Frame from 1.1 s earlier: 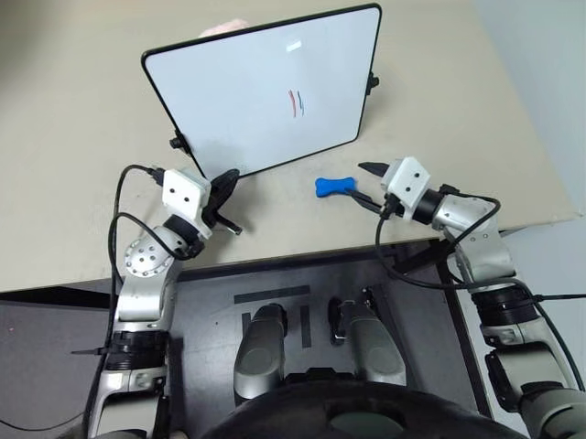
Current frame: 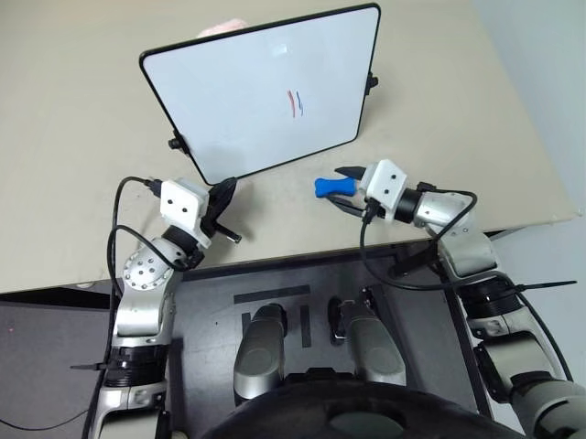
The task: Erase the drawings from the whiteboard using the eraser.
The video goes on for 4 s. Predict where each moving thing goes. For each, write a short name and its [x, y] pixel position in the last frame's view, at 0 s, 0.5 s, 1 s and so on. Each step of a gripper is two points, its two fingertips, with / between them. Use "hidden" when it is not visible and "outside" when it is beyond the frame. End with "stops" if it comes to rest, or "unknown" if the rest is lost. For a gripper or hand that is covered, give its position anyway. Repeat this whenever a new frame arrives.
blue bone-shaped eraser: [335, 187] [336, 184] [335, 179] [328, 160] [307, 139] [289, 112] [285, 58] [304, 144] [342, 187]
left gripper: [233, 177]/[237, 180] [236, 179]/[239, 181] [239, 175]/[242, 177] [245, 171]/[248, 173] [246, 168]/[249, 171] [247, 166]/[250, 169] stops
right gripper: [334, 170]/[326, 197] [338, 173]/[329, 195] [336, 176]/[331, 185] [330, 162]/[326, 165] [308, 141]/[305, 146] [289, 115]/[287, 121] [286, 63]/[282, 69] [306, 147]/[302, 153] [342, 187]/[338, 200]

